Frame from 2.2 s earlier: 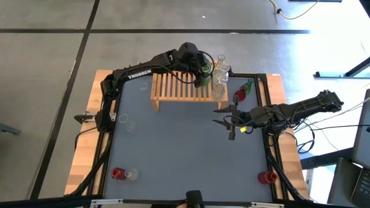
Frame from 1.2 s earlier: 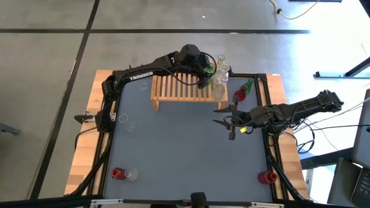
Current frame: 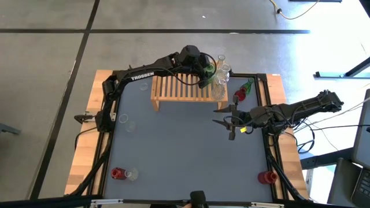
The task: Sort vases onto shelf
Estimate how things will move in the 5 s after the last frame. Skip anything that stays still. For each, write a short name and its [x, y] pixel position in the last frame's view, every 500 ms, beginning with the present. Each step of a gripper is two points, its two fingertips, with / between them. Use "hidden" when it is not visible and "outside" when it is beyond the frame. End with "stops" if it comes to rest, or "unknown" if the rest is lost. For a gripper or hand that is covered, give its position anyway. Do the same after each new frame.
robot's left gripper: [212, 67]/[214, 74] [210, 65]/[213, 73] [207, 61]/[210, 70] [207, 62]/[211, 70] [209, 64]/[212, 72] [208, 64]/[211, 72] [207, 63]/[211, 74] [205, 59]/[210, 72] [194, 56]/[198, 70] [178, 78]/[181, 93] [168, 92]/[167, 109]
robot's right gripper: [213, 120]/[214, 112] [213, 120]/[214, 112] [213, 120]/[214, 112] [213, 119]/[214, 112] [213, 119]/[214, 112] [213, 119]/[214, 112] [213, 119]/[214, 112] [213, 119]/[214, 112] [213, 119]/[214, 112] [213, 125]/[213, 118] [224, 106]/[227, 99]

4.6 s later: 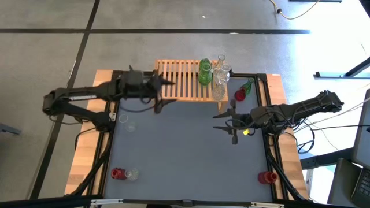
robot's left gripper: [175, 84]/[176, 99] [166, 92]/[166, 109] stops
robot's right gripper: [213, 126]/[213, 118] [227, 103]/[231, 97] [242, 90]/[248, 87] [248, 86]/[254, 84] [249, 80]/[260, 79] [248, 79]/[258, 80] [247, 78]/[255, 79] stops

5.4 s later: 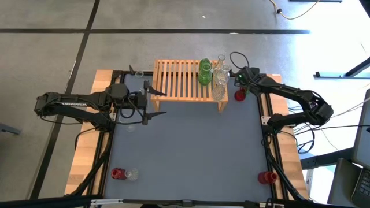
small green glass vase: [246, 87] [246, 87] [247, 86] [249, 84] [249, 84] [250, 86] [246, 90] [239, 101] [228, 117] [213, 135] [202, 144]
robot's left gripper: [167, 95]/[166, 112] [167, 95]/[166, 112] [167, 95]/[166, 112] [167, 95]/[166, 112] [167, 95]/[166, 112] [167, 95]/[166, 112] [167, 95]/[166, 112] [167, 95]/[166, 112] [167, 97]/[166, 113] [173, 120]/[170, 134] [178, 131]/[178, 145]
robot's right gripper: [246, 79]/[255, 80] [248, 79]/[252, 79] [248, 77]/[252, 77] [252, 73]/[257, 73] [251, 76]/[256, 75] [252, 76]/[257, 75] [249, 78]/[253, 78] [241, 91]/[245, 89] [233, 110]/[236, 107] [214, 134]/[216, 129] [197, 144]/[197, 139]

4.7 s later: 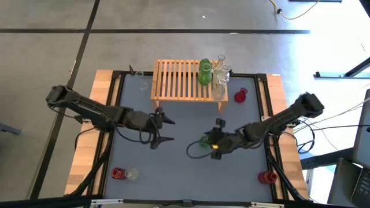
small green glass vase: [206, 142] [199, 145] [197, 146] [197, 146] [197, 146] [197, 146] [197, 147] [195, 138] [198, 110] [198, 93] [201, 88]
robot's left gripper: [176, 124]/[174, 139] [180, 135]/[180, 149] [186, 141]/[186, 154] [194, 136]/[197, 148] [200, 137]/[203, 149] [201, 142]/[202, 149] [201, 143]/[202, 148] [199, 132]/[200, 137] [201, 100]/[203, 105] [202, 81]/[204, 86] [206, 77]/[207, 82]
robot's right gripper: [204, 140]/[205, 135] [196, 145]/[196, 139] [200, 153]/[200, 140] [215, 154]/[217, 140] [216, 154]/[218, 140] [215, 152]/[218, 138] [220, 148]/[222, 134] [227, 133]/[231, 118] [235, 110]/[246, 99] [236, 110]/[246, 99] [233, 114]/[242, 102]

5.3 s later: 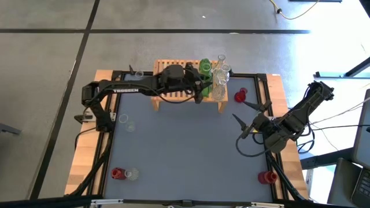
robot's left gripper: [210, 77]/[212, 82] [212, 79]/[213, 83] [211, 80]/[213, 84] [210, 79]/[213, 86] [209, 77]/[212, 86] [189, 85]/[192, 95] [171, 113]/[172, 122] [151, 118]/[156, 125] [134, 116]/[141, 122] [127, 116]/[134, 121] [125, 115]/[132, 119]

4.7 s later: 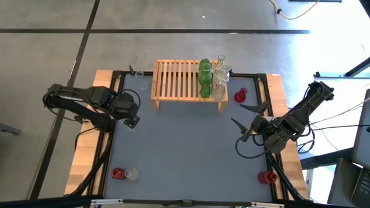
tall clear glass vase: [128, 123] [128, 123] [128, 123] [128, 123] [128, 123] hidden hidden hidden hidden hidden [172, 127]
robot's left gripper: [126, 115]/[133, 120] [121, 116]/[129, 121] [122, 115]/[129, 120] [120, 114]/[130, 120] [121, 113]/[131, 120] [119, 116]/[129, 123] [121, 118]/[129, 125] [126, 117]/[132, 122] [133, 116]/[138, 122] [149, 116]/[152, 123] [166, 120]/[167, 128]
robot's right gripper: [232, 118]/[240, 105] [232, 118]/[240, 106] [232, 118]/[240, 105] [232, 118]/[240, 105] [232, 118]/[240, 105] [232, 119]/[239, 106] [232, 118]/[240, 105] [232, 118]/[240, 105] [232, 118]/[240, 105] [232, 119]/[239, 106] [225, 128]/[230, 117]

